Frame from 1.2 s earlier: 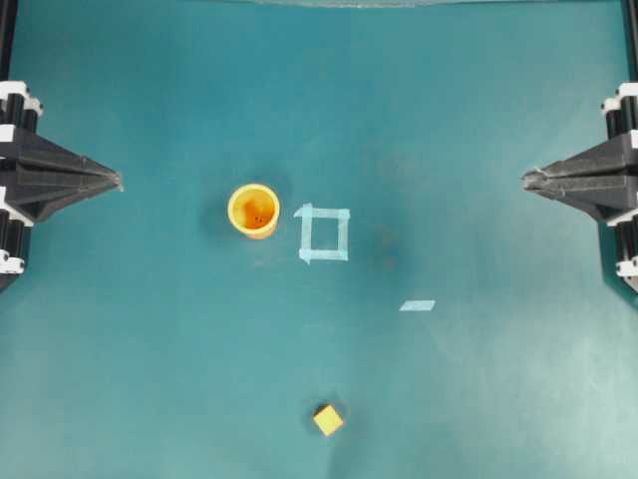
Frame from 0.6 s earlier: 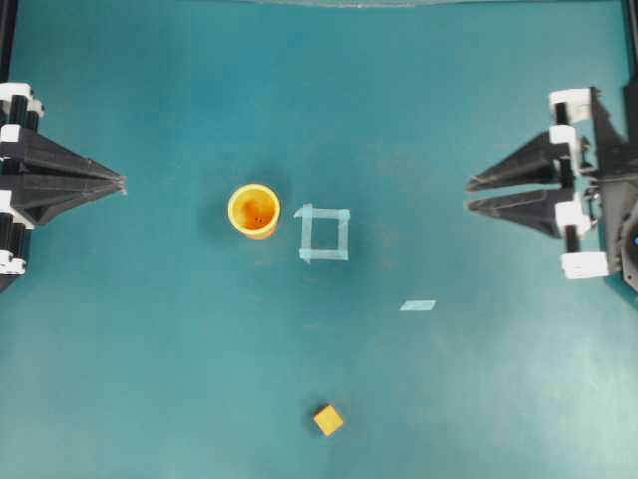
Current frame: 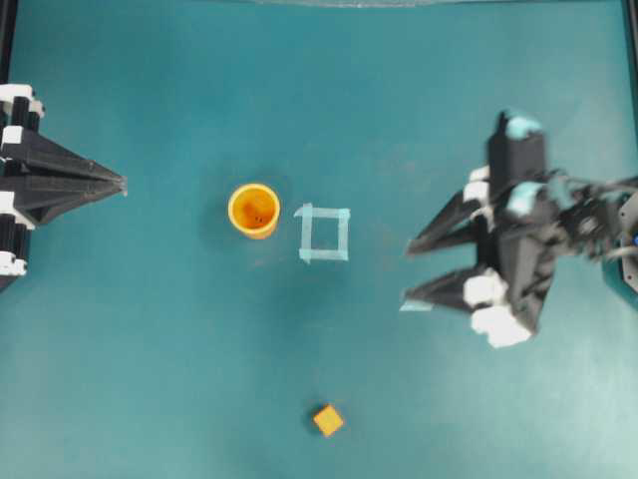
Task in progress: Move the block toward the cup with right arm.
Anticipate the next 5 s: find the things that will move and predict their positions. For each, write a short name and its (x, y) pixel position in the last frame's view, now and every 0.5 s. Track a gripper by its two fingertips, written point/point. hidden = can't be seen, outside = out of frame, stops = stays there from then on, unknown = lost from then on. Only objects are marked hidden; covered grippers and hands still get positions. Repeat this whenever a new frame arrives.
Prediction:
robot's left gripper: (128, 176)/(127, 192) (129, 177)/(127, 194) (129, 197)/(127, 213) (120, 200)/(117, 217) stops
robot's right gripper: (409, 311)/(409, 242) (351, 372)/(377, 315) (336, 424)/(378, 370) (313, 439)/(357, 388) (305, 443)/(348, 393) (303, 442)/(345, 393) (302, 443)/(343, 394) (310, 435)/(342, 397) (302, 389)/(337, 356) (254, 277)/(293, 248) (234, 199)/(271, 166)

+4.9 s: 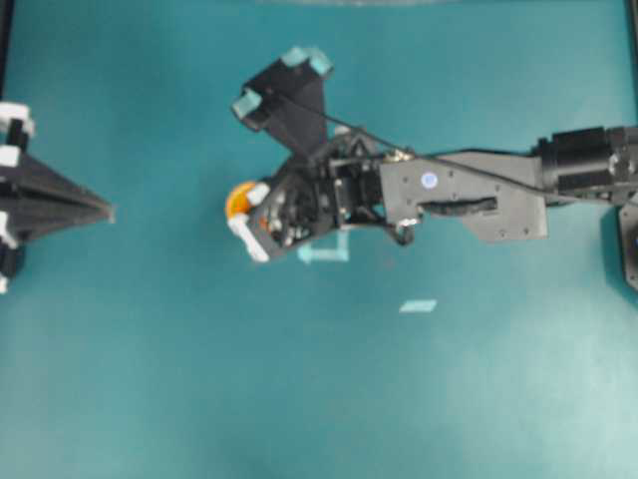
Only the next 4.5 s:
robot's right gripper: (239, 208)/(276, 176) (221, 196)/(254, 159) (219, 185)/(252, 150) (209, 186)/(243, 151) stops

